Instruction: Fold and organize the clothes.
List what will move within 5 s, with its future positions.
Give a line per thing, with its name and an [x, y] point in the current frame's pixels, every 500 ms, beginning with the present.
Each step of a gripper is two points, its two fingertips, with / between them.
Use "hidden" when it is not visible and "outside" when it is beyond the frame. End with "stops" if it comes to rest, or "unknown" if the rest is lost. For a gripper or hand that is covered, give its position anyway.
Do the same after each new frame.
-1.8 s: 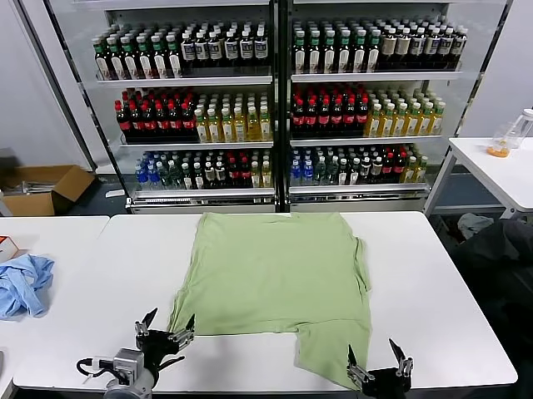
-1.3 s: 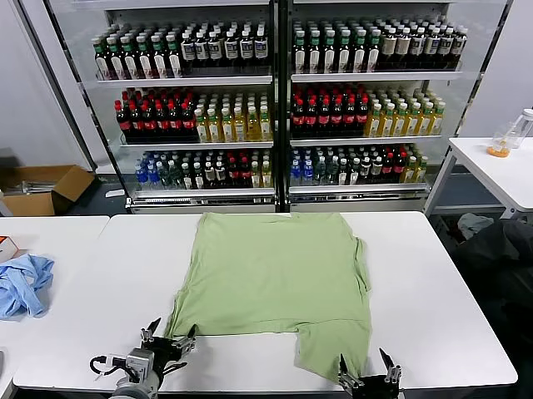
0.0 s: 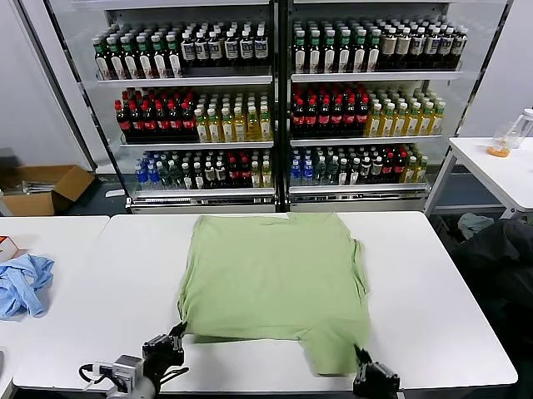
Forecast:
light green shirt: [276, 283] [277, 275] [277, 268] [278, 263] [277, 262] [277, 262] [277, 263] [277, 264] [278, 274] [279, 291] [278, 305]
robot's left gripper: [182, 320]/[184, 321] [180, 303]/[182, 303] [185, 290]/[187, 291] [188, 281]/[190, 281] [189, 281]/[195, 282] [173, 289]/[198, 293] [175, 292]/[199, 295] [186, 298]/[192, 299] [187, 309]/[189, 309] [180, 327]/[182, 328] [171, 345]/[175, 346]
robot's right gripper: [367, 332]/[365, 332] [382, 299]/[379, 299] [379, 277]/[377, 278] [371, 269]/[369, 270] [363, 273]/[355, 274] [379, 281]/[352, 285] [374, 292]/[352, 294] [367, 299]/[362, 300] [366, 312]/[364, 313] [372, 339]/[369, 340] [385, 340]/[373, 343]

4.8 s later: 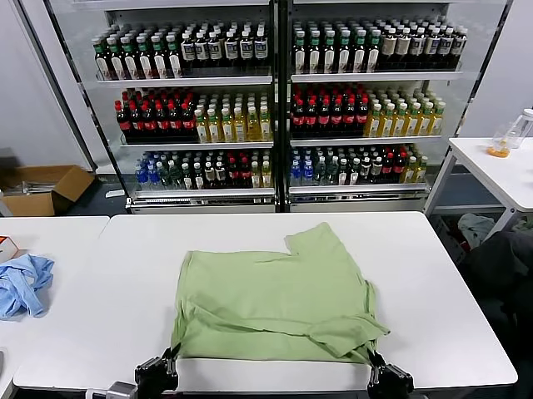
light green shirt: [278, 303] [277, 307] [277, 307] [277, 307] [277, 307] [275, 307] [272, 307] [272, 307] [275, 313] [279, 324] [282, 332]
robot's left gripper: [176, 344]/[178, 344] [158, 324]/[175, 326] [148, 286]/[183, 289] [166, 258]/[196, 261] [174, 252]/[202, 256] [183, 259]/[199, 261] [191, 264]/[193, 264] [191, 257]/[193, 257] [187, 265]/[188, 265] [184, 288]/[186, 288] [180, 307]/[182, 307]
robot's right gripper: [376, 350]/[373, 350] [396, 315]/[370, 320] [384, 271]/[351, 274] [368, 243]/[338, 245] [355, 241]/[328, 243] [339, 248]/[324, 250] [331, 249]/[329, 249] [336, 236]/[334, 236] [347, 251]/[344, 251] [365, 281]/[362, 281] [371, 314]/[368, 314]

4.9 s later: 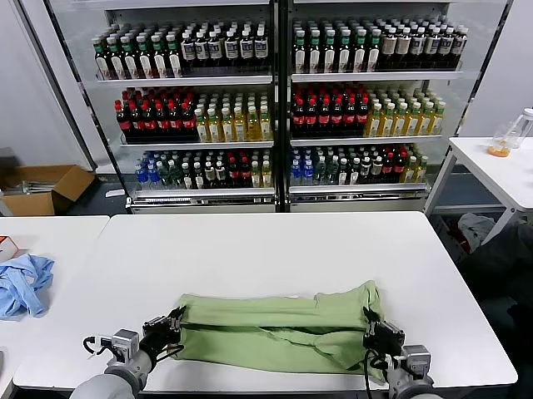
light green shirt: [281, 331] [285, 336] [285, 336] [285, 336] [278, 337] [220, 326] [194, 321] [218, 321] [228, 323] stops
robot's left gripper: [182, 306]/[184, 306] [172, 307]/[182, 309] [167, 311]/[197, 313] [177, 320]/[204, 322] [184, 323]/[192, 323] [126, 311]/[129, 311] [110, 281]/[112, 280] [183, 278]/[185, 277] [232, 296]/[236, 295] [230, 303]/[250, 302] [179, 306]/[208, 303]
robot's right gripper: [370, 309]/[368, 309] [378, 320]/[368, 320] [394, 307]/[361, 309] [399, 302]/[361, 304] [403, 296]/[364, 298] [401, 290]/[362, 291] [397, 285]/[360, 288] stops

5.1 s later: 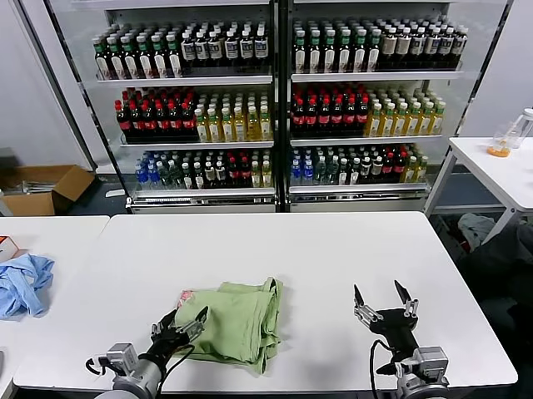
light green shirt: [227, 325] [230, 325] [232, 325] [235, 324] [160, 305] [102, 286] [157, 300] [193, 297] [214, 295] stops
robot's left gripper: [177, 309]/[206, 305] [177, 315]/[204, 312] [188, 311]/[197, 309] [193, 309]/[195, 308] [127, 288]/[129, 287] [87, 255]/[90, 255] [195, 289]/[197, 290] [248, 287]/[255, 290] [247, 277]/[273, 286] [158, 268]/[192, 270] [125, 273]/[162, 271]
robot's right gripper: [398, 283]/[360, 286] [402, 284]/[363, 287] [405, 284]/[365, 287] [407, 282]/[367, 285] [403, 278]/[364, 280] [404, 274]/[364, 277] [407, 270]/[368, 272] [403, 268]/[365, 270] [380, 272]/[344, 274] [308, 284]/[277, 285] [270, 280]/[248, 282]

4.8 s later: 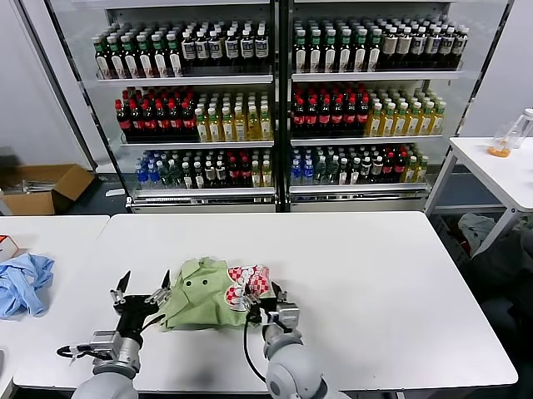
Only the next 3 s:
light green shirt: [215, 294] [223, 293] [240, 288] [263, 282] [277, 278] stops
robot's left gripper: [134, 271]/[170, 270] [122, 276]/[160, 273] [123, 280]/[160, 277] [131, 281]/[168, 279] [143, 284]/[180, 284] [158, 281]/[195, 282] [166, 281]/[203, 283]
robot's right gripper: [279, 284]/[250, 286] [268, 281]/[257, 282] [283, 278]/[280, 279] [318, 261]/[315, 262] [343, 252]/[324, 256] [383, 276]/[346, 280] [398, 288]/[358, 293]

